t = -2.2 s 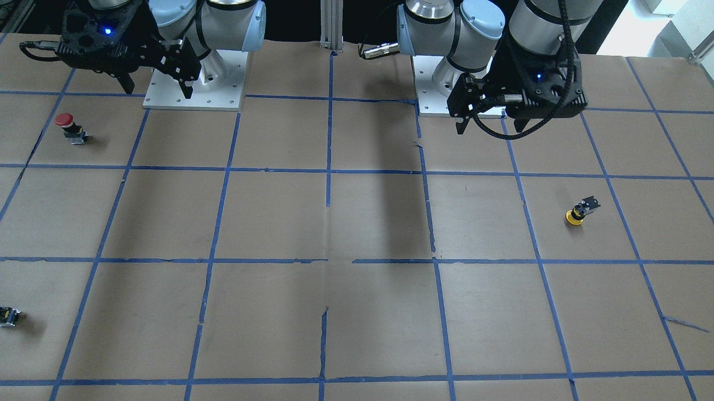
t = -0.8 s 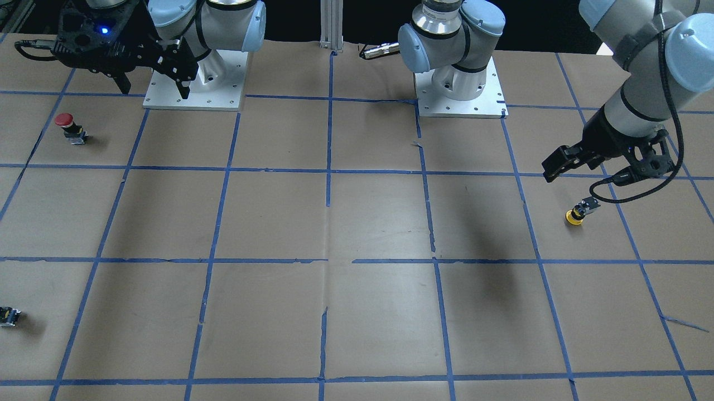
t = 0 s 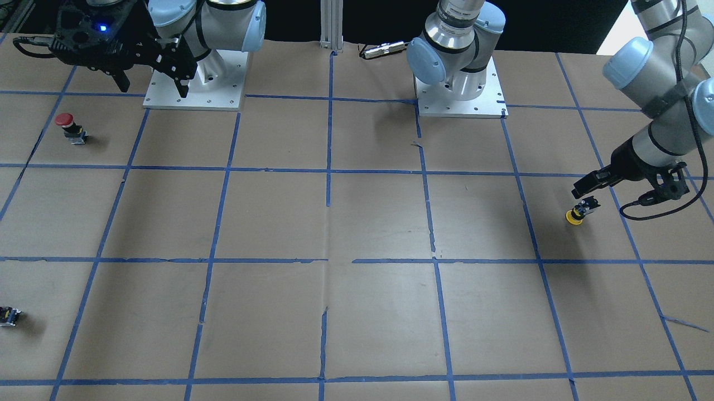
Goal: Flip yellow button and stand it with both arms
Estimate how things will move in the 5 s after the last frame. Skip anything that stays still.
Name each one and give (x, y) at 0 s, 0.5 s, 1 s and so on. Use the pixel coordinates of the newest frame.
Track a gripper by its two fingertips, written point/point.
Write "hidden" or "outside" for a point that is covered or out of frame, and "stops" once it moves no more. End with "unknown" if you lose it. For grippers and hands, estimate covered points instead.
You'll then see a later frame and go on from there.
yellow push button: (582, 211) (582, 211) (582, 211) (582, 211) (546, 202) (510, 194) (450, 162) (368, 106) (321, 58) (302, 16) hidden
robot's left gripper: (611, 191)/(579, 200) (608, 201)/(577, 207) (603, 201)/(574, 208) (595, 202)/(577, 206) (599, 203)/(585, 206) (548, 197)/(535, 195) (461, 168)/(450, 159) (377, 119)/(367, 99) (331, 58)/(323, 28) (315, 15)/outside (306, 1)/outside
robot's right gripper: (182, 95)/(128, 89) (181, 94)/(126, 89) (180, 95)/(126, 89) (180, 95)/(126, 89) (181, 96)/(127, 90) (184, 99)/(132, 92) (219, 113)/(184, 97) (230, 115)/(221, 88) (225, 95)/(238, 57) (224, 72)/(246, 27) (235, 26)/outside

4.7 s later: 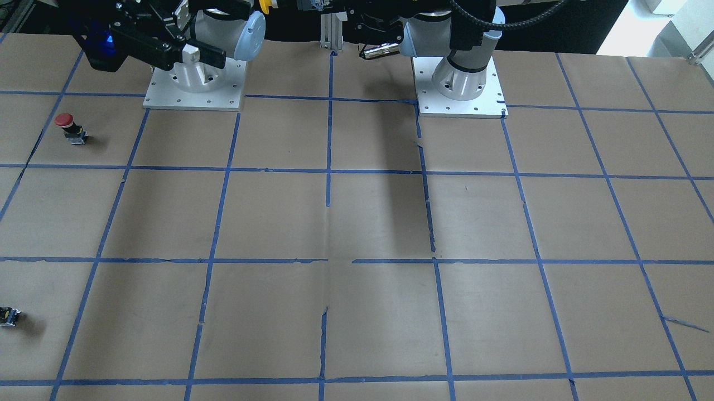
yellow push button: (295, 1) hidden hidden hidden hidden hidden hidden hidden hidden hidden (248, 72)
robot's left gripper: (311, 9)/outside outside (306, 1)/outside (306, 1)/outside outside outside outside outside (315, 8)/outside (328, 24)/outside (363, 71)/(344, 11)
robot's right gripper: (227, 54)/(250, 9) (241, 16)/outside (247, 4)/outside (246, 2)/outside (252, 2)/outside outside outside outside outside (263, 19)/(272, 2) (249, 62)/(254, 48)

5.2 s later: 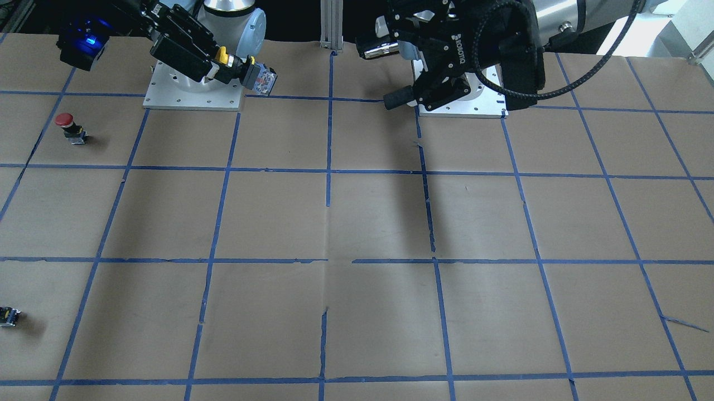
yellow push button: (248, 72) (182, 94) (117, 116) (74, 139) (50, 161) (39, 182) (37, 202) (38, 210) stops
robot's left gripper: (382, 102)/(357, 52) (439, 155)/(398, 129) (511, 162)/(458, 157) (515, 175)/(461, 174) (514, 172)/(458, 162) (514, 170)/(458, 160) (514, 165)/(458, 156) (509, 164)/(455, 155) (511, 163)/(456, 154) (518, 163)/(462, 156) (523, 165)/(467, 160)
robot's right gripper: (238, 80)/(238, 69) (190, 101)/(177, 95) (125, 118)/(105, 121) (81, 136)/(61, 145) (60, 153)/(42, 164) (45, 185)/(28, 197) (48, 200)/(33, 214) (51, 205)/(38, 219) (53, 203)/(38, 218) (57, 199)/(39, 218) (33, 194)/(2, 224)

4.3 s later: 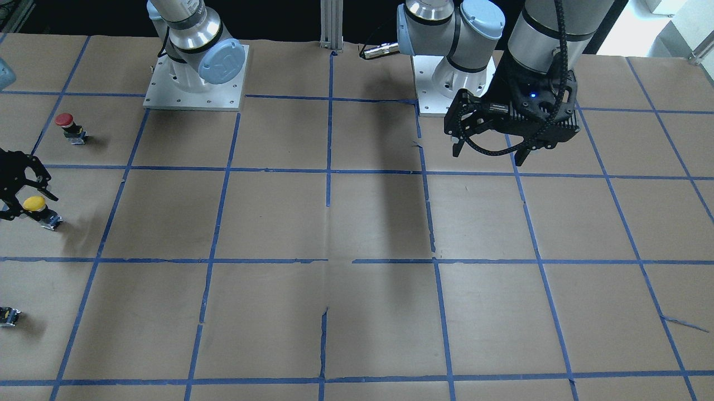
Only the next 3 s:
robot's left gripper: (514, 163)/(458, 155) (527, 164)/(470, 159) (524, 165)/(468, 161) (525, 166)/(469, 163) (525, 165)/(469, 162) (525, 166)/(469, 164) (524, 178)/(468, 175)
robot's right gripper: (55, 201)/(39, 218) (43, 196)/(15, 224) (32, 186)/(0, 216) (27, 146)/outside (92, 127)/(41, 144) (163, 102)/(108, 111) (184, 96)/(130, 96)

